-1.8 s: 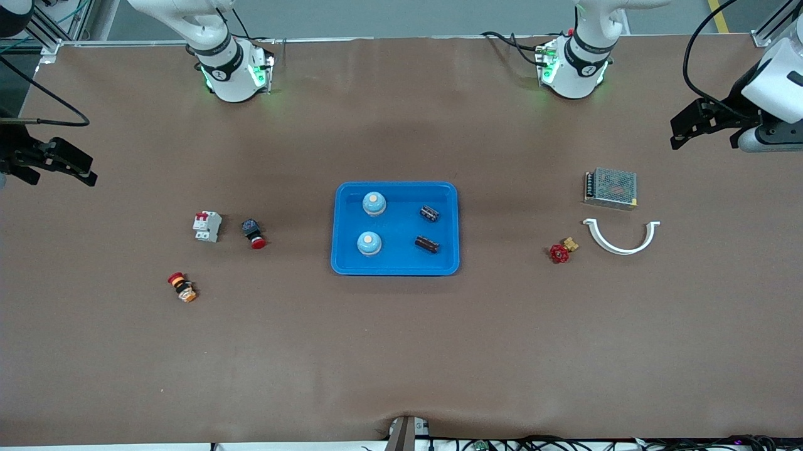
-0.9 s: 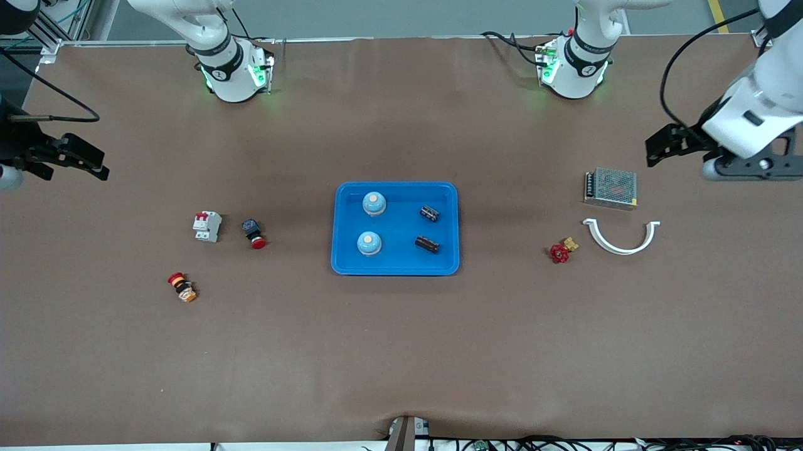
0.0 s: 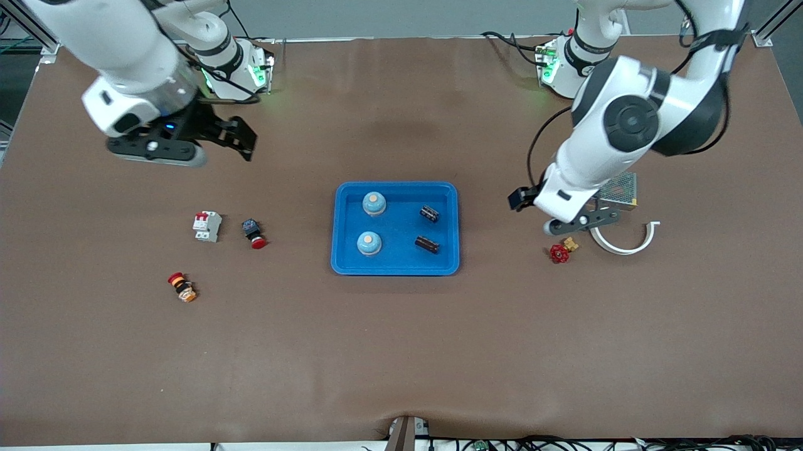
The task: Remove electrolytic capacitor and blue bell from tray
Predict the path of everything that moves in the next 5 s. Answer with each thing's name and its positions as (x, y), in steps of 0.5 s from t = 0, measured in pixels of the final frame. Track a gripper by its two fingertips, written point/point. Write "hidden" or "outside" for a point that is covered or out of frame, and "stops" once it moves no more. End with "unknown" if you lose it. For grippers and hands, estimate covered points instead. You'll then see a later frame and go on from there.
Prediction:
robot's left gripper: (520, 207)/(560, 199) (473, 220)/(503, 204) (442, 225)/(464, 206) (429, 221)/(444, 201) (424, 220)/(435, 204) (428, 225)/(434, 216) (477, 217)/(484, 207) (550, 217)/(558, 207) (607, 221)/(617, 212) (636, 224)/(647, 217) (623, 223)/(634, 218)
robot's right gripper: (199, 151)/(246, 156) (274, 173)/(315, 177) (326, 181)/(364, 184) (348, 192)/(383, 193) (351, 198)/(384, 199) (356, 200)/(388, 199) (356, 202)/(387, 202) (357, 205)/(388, 204) (358, 205)/(389, 204) (360, 206)/(388, 205) (361, 208)/(383, 207)

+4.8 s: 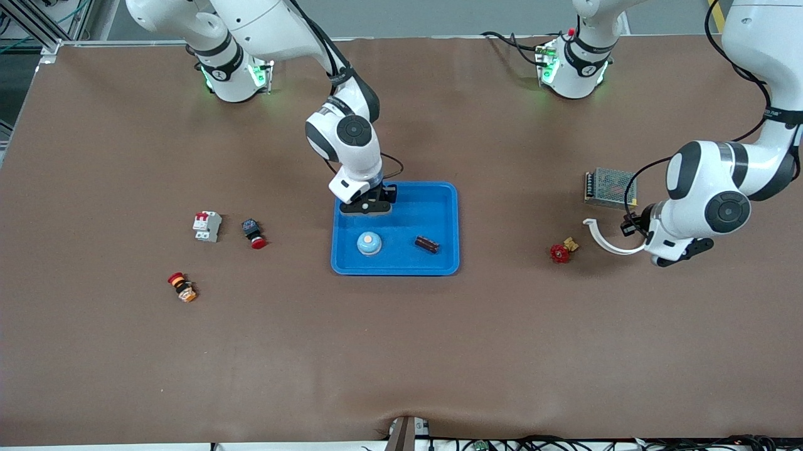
light blue bell: (374, 203) hidden hidden hidden (137, 227) (126, 233) (138, 235) (147, 234) stops
robot's left gripper: (628, 224)/(639, 219) (620, 222)/(631, 217) (612, 224)/(622, 218) (612, 230)/(639, 214) (605, 234)/(635, 214) (550, 236)/(574, 210) (480, 251)/(496, 220) (441, 260)/(453, 229) (424, 256)/(434, 228) (420, 253)/(427, 234) (424, 256)/(427, 247)
robot's right gripper: (362, 208)/(384, 207) (356, 204)/(379, 204) (298, 208)/(325, 202) (207, 229)/(232, 214) (127, 238)/(149, 218) (117, 243)/(135, 223) (129, 246)/(146, 228) (139, 245)/(156, 227) (142, 246)/(160, 227) (139, 247)/(161, 222) (130, 239)/(158, 214)

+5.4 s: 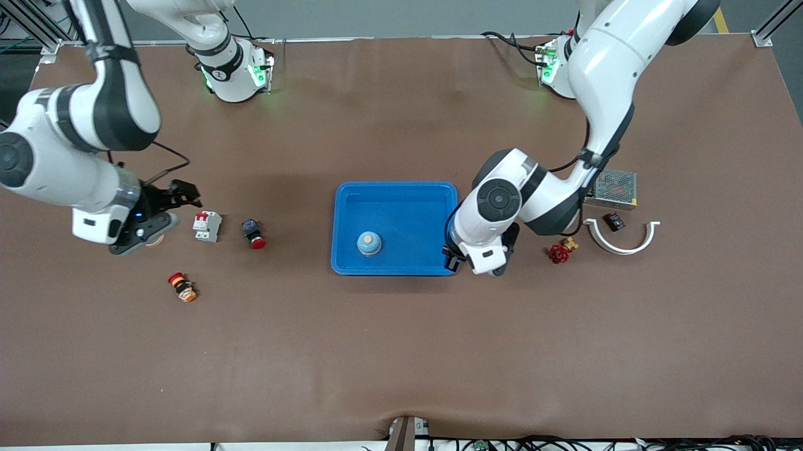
robot's left gripper: (451, 258)/(455, 247) (505, 261)/(511, 251) (572, 258)/(580, 249) (616, 258)/(624, 250) (621, 264)/(630, 258) (619, 266)/(628, 260) (619, 269)/(632, 260) (621, 282)/(649, 262) (633, 279)/(665, 257) (650, 268)/(690, 249) (675, 254)/(723, 241)
robot's right gripper: (167, 224)/(201, 204) (244, 204)/(283, 196) (291, 204)/(328, 208) (326, 211)/(359, 221) (346, 225)/(376, 236) (349, 238)/(379, 249) (348, 241)/(378, 251) (351, 238)/(380, 248) (350, 239)/(380, 248) (352, 239)/(381, 247) (356, 241)/(381, 248)

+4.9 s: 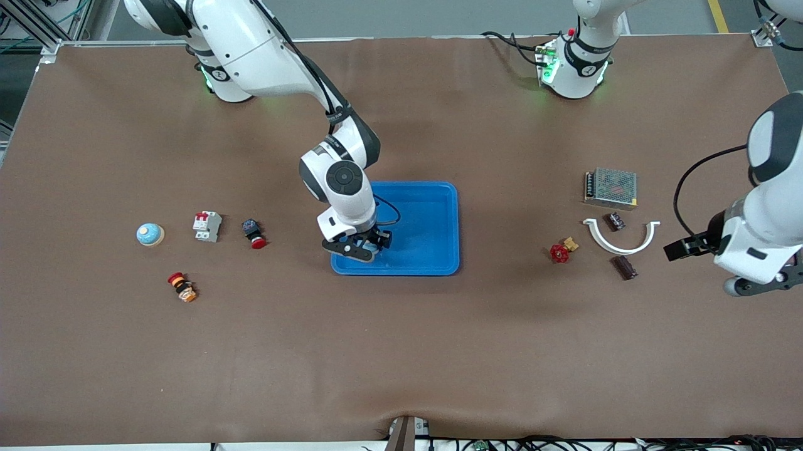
light blue bell: (369, 243) (369, 243) hidden hidden hidden (218, 279) (222, 279) (225, 279) stops
robot's left gripper: (673, 255)/(720, 242) (705, 243)/(747, 227) (694, 220)/(745, 207) (695, 187)/(754, 177) (694, 165)/(751, 156) (689, 155)/(745, 147) (680, 147)/(735, 141) (670, 146)/(723, 141) stops
robot's right gripper: (356, 241)/(381, 248) (359, 246)/(380, 251) (354, 243)/(377, 247) (309, 251)/(335, 247) (241, 273)/(266, 258) (207, 288)/(228, 269) (201, 298)/(220, 278) (214, 297)/(230, 277) (220, 292)/(235, 273) (219, 294)/(239, 268) (206, 286)/(232, 259)

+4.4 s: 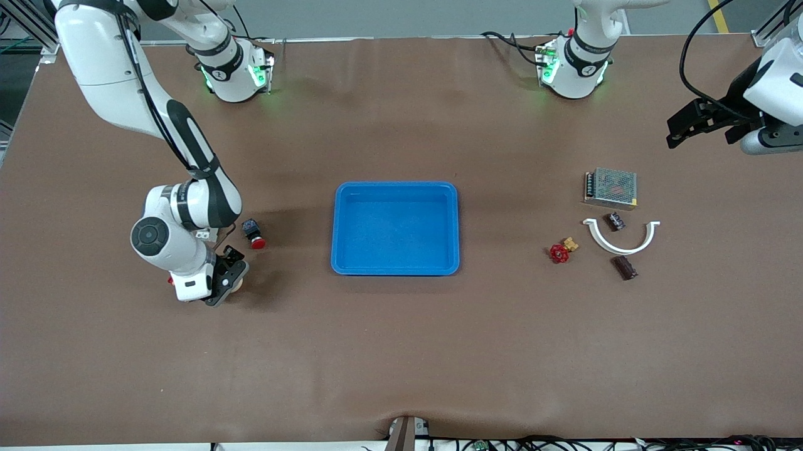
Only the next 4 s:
robot's right gripper: (219, 293)/(238, 269) (207, 289)/(233, 261) (190, 236)/(228, 214) (134, 180)/(184, 168) (69, 173)/(123, 167) (23, 174)/(78, 173) stops

